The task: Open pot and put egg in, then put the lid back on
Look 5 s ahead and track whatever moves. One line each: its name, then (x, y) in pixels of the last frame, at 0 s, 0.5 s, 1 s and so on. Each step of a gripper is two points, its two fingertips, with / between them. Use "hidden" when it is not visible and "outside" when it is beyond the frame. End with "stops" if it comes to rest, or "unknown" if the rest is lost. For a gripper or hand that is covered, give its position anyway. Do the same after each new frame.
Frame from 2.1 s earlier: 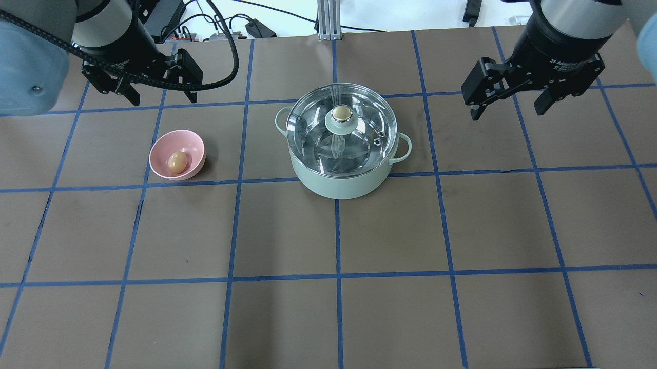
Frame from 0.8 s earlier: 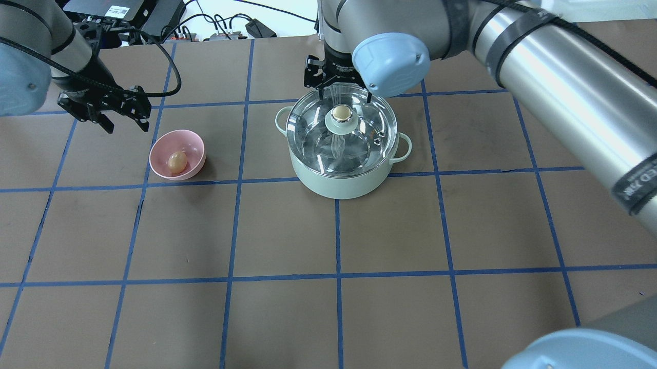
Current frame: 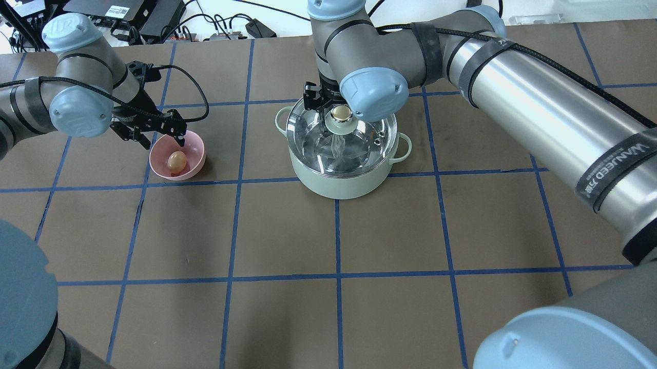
glass pot lid: (342, 128) (342, 128) (343, 127) (346, 124) (432, 94) (485, 107) stops
brown egg: (178, 162) (178, 162) (178, 162) (178, 162) (178, 162) (179, 162) (179, 162) (173, 153) (187, 136) (234, 120) (287, 114)
robot's left gripper: (150, 146)/(182, 143) (157, 151)/(185, 148) (161, 155)/(188, 153) (164, 157)/(191, 154) (165, 159)/(192, 156) (171, 160)/(188, 158) (172, 160)/(187, 158) (165, 150)/(181, 148) (173, 133)/(191, 130) (224, 111)/(243, 109) (283, 111)/(304, 109)
robot's right gripper: (323, 116)/(361, 118) (325, 115)/(360, 117) (329, 117)/(351, 119) (334, 110)/(357, 111) (420, 78)/(448, 80) (474, 87)/(505, 88) stops

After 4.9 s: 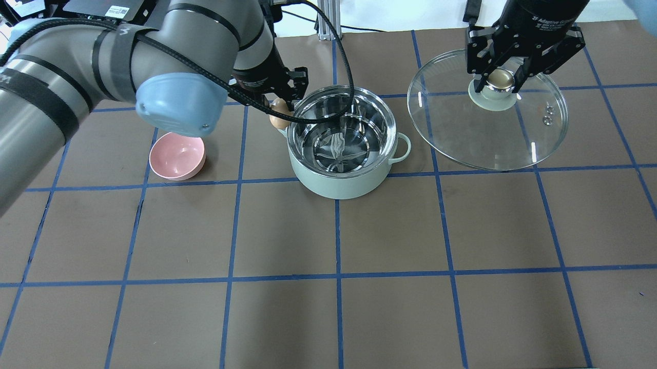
glass pot lid: (488, 109) (488, 109) (488, 109) (488, 109) (488, 109) (488, 110) (489, 110) (490, 119) (464, 124) (409, 123) (355, 121)
brown egg: (279, 113) (309, 117) (328, 124) (332, 137) (333, 146) (338, 147) stops
robot's left gripper: (270, 109)/(290, 107) (308, 113)/(328, 111) (319, 120)/(337, 118) (324, 134)/(340, 132) (325, 142)/(341, 141) (330, 144)/(346, 142) (330, 144)/(347, 142) (323, 136)/(354, 132) (302, 128)/(340, 125) (231, 109)/(274, 106) (155, 104)/(204, 100)
robot's right gripper: (477, 90)/(509, 91) (477, 90)/(509, 91) (477, 90)/(508, 91) (477, 90)/(508, 91) (477, 91)/(508, 92) (477, 91)/(508, 92) (478, 91)/(509, 92) (479, 100)/(510, 101) (477, 107)/(508, 109) (411, 103)/(439, 104) (346, 105)/(370, 108)

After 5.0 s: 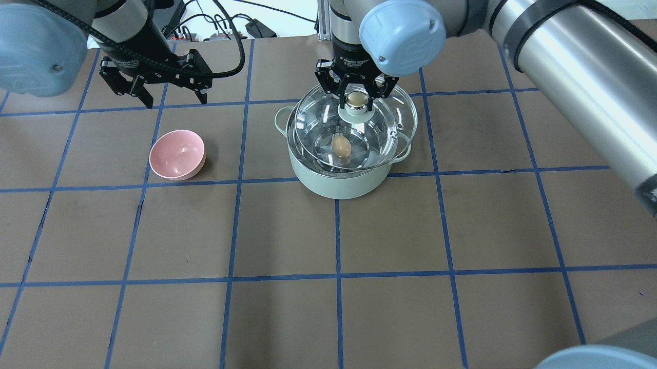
glass pot lid: (355, 121) (347, 127) (344, 131) (343, 131) stops
robot's left gripper: (155, 104)/(204, 100) (145, 111)/(196, 106) (146, 113)/(197, 109) stops
robot's right gripper: (346, 105)/(370, 108) (334, 110)/(357, 114) (333, 121)/(356, 124) (332, 118)/(354, 121) (330, 116)/(352, 119) (329, 113)/(350, 116) (328, 113)/(350, 116) (316, 103)/(358, 111) (353, 96)/(402, 102) (443, 99)/(500, 102) (461, 105)/(519, 105)

